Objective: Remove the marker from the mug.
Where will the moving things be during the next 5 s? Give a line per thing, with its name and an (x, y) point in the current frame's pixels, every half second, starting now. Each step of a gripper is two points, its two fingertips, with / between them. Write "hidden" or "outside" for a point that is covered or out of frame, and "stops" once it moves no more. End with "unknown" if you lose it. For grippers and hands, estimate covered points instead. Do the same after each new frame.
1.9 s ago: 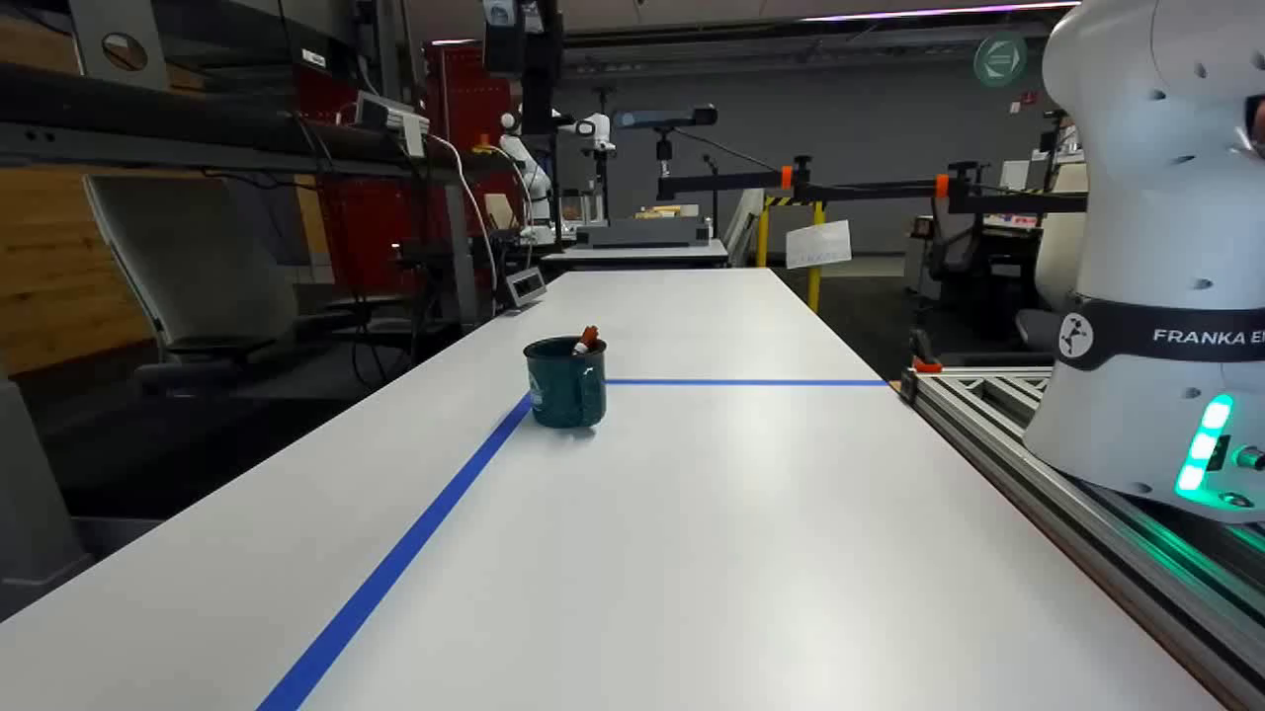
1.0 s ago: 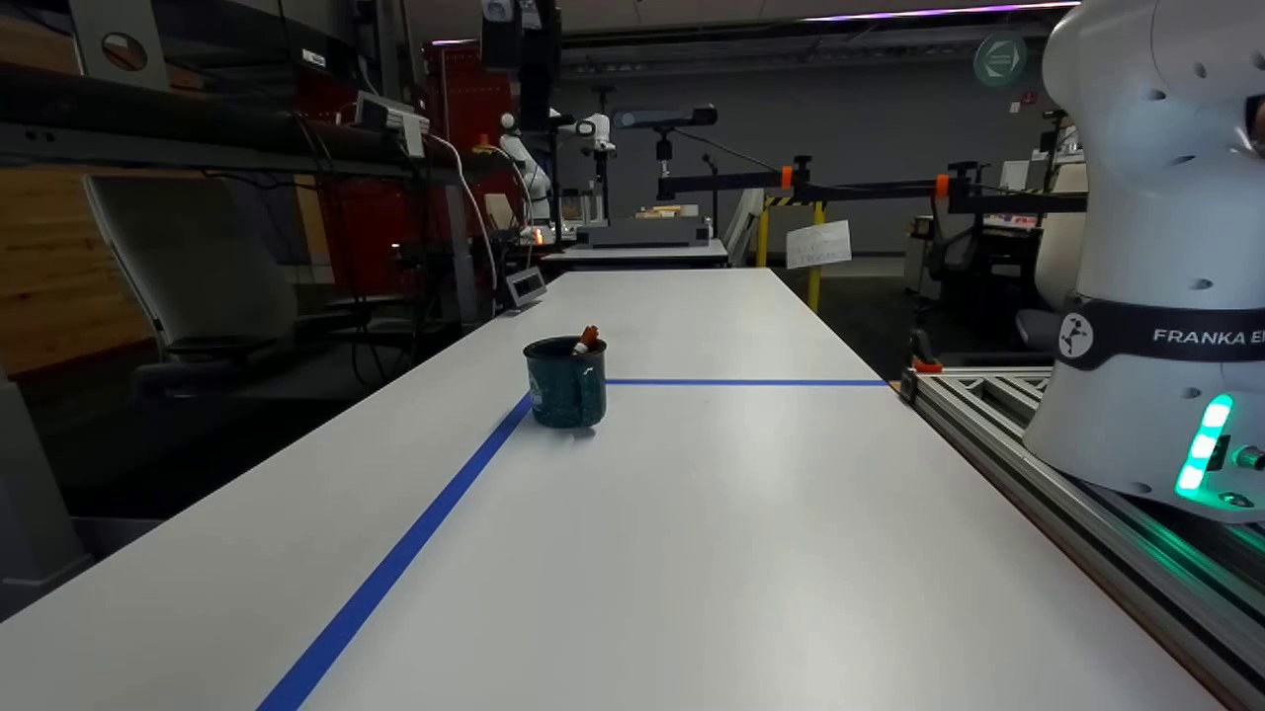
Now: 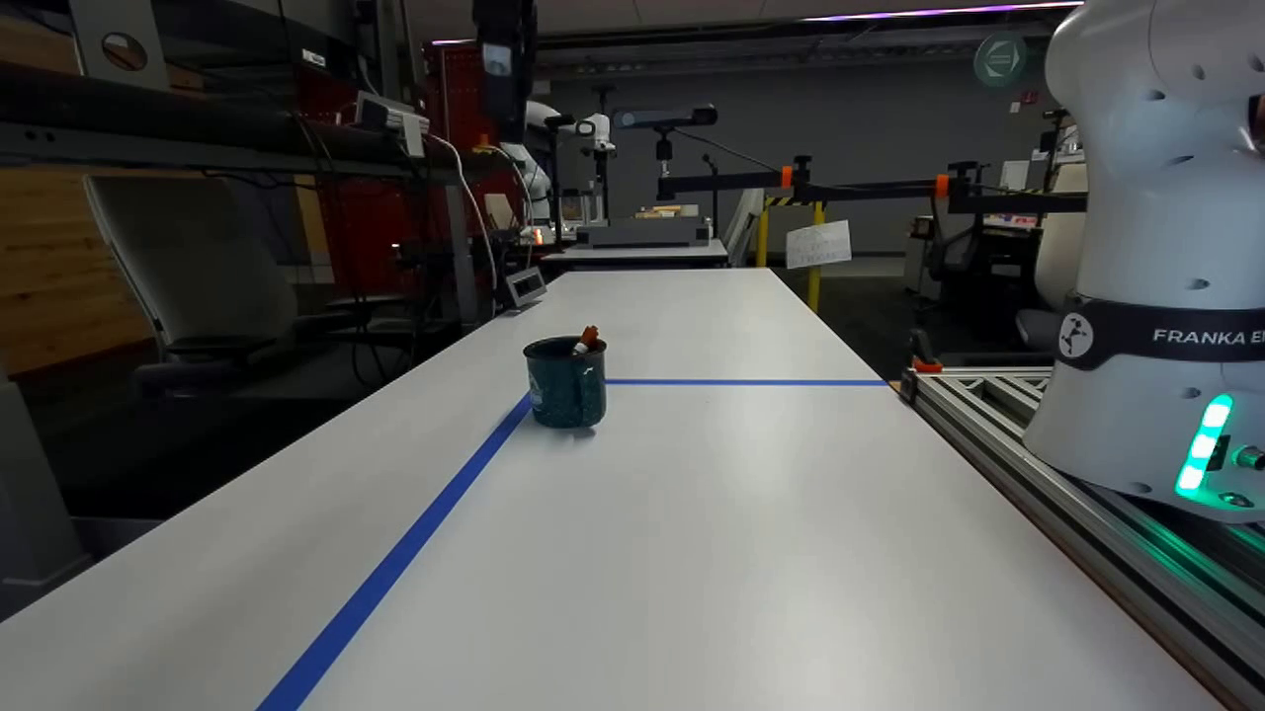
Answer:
gripper: (510, 143)/(501, 122) (520, 187)/(530, 204) (557, 233)/(576, 257) (578, 269)/(607, 292) (576, 275)/(607, 297) (569, 286)/(607, 303) (562, 292)/(596, 306) (564, 312)/(585, 323) (566, 324)/(585, 335) (565, 334)/(580, 344) (569, 341)/(581, 350)

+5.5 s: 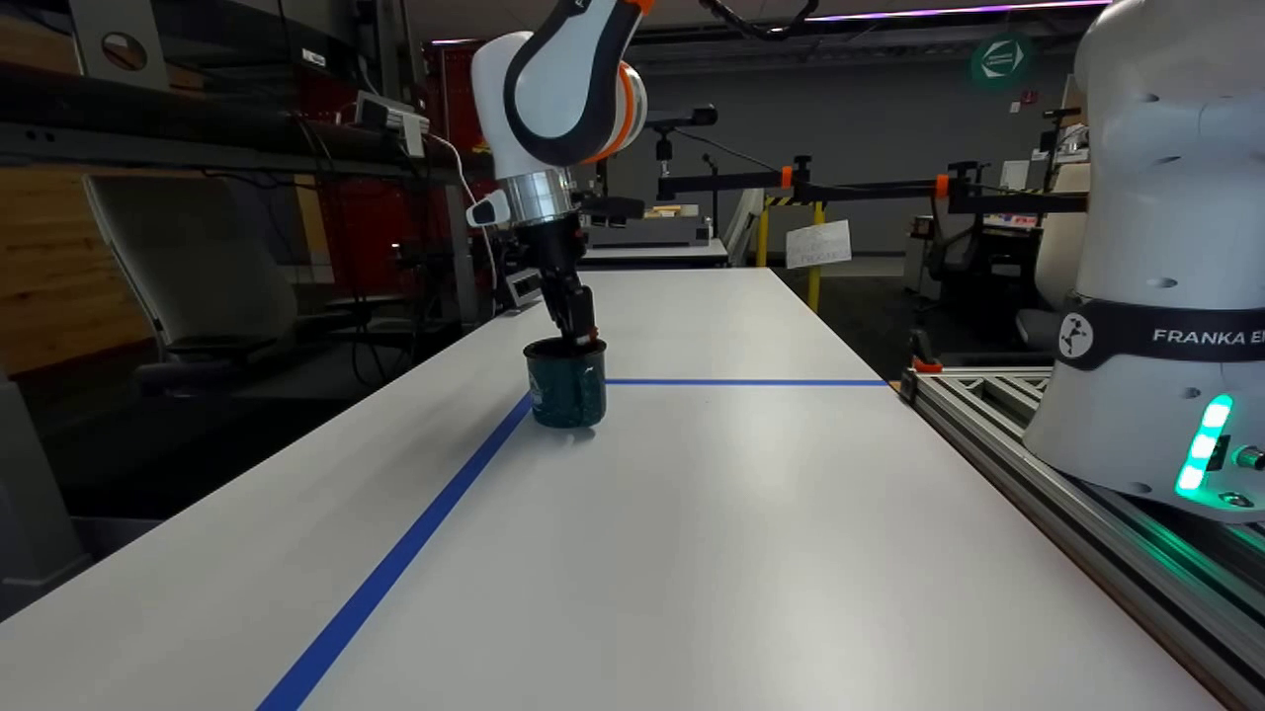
red-brown Expo marker: (567, 369) (562, 360) (550, 340) (528, 282) (535, 305) (556, 361) (609, 396) (633, 423) (653, 448) (663, 465) (658, 463)
gripper: (576, 353)/(586, 360) (579, 359)/(584, 363) (562, 331)/(566, 334) (538, 272)/(542, 274) (541, 300)/(546, 301) (567, 353)/(574, 357) (621, 393)/(630, 398) (648, 418)/(658, 423) (672, 447)/(684, 453) (670, 452)/(693, 463) (647, 436)/(702, 461)

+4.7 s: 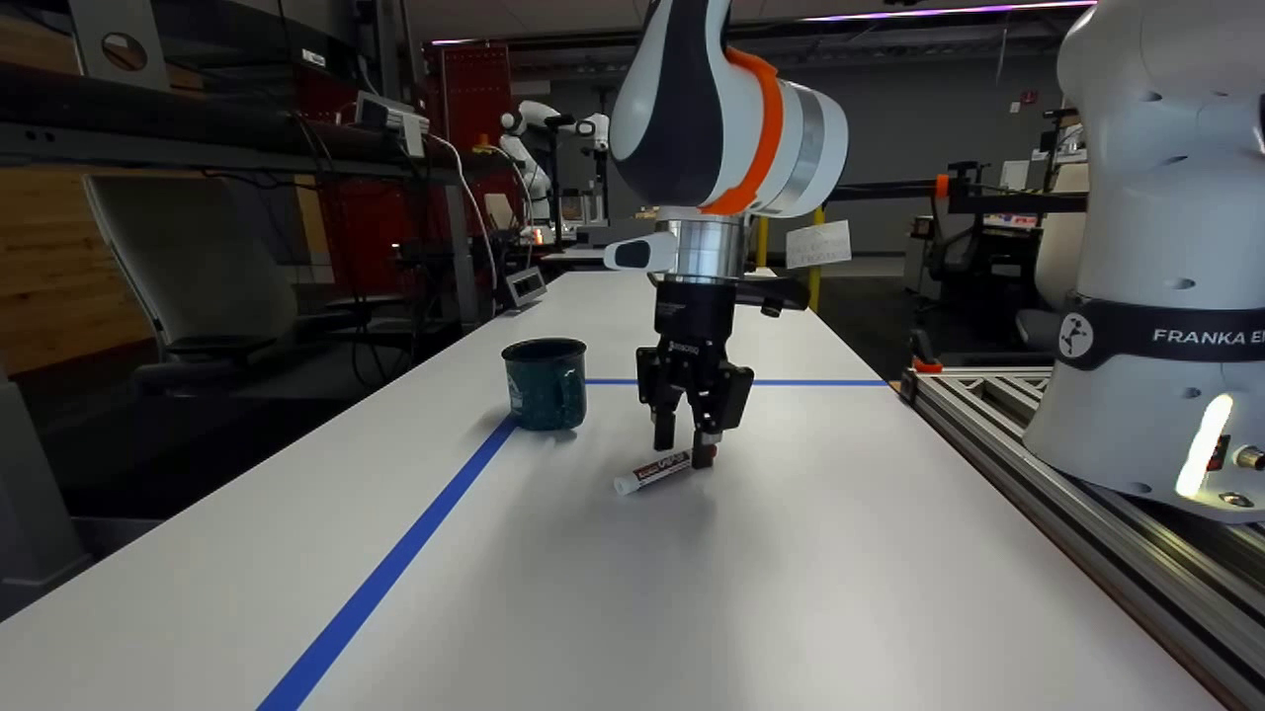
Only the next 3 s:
gripper: (664, 451)/(700, 466) (641, 431)/(700, 458) (637, 408)/(689, 439) (615, 371)/(658, 404) (602, 332)/(628, 356) (599, 323)/(620, 346) (599, 323)/(620, 346)

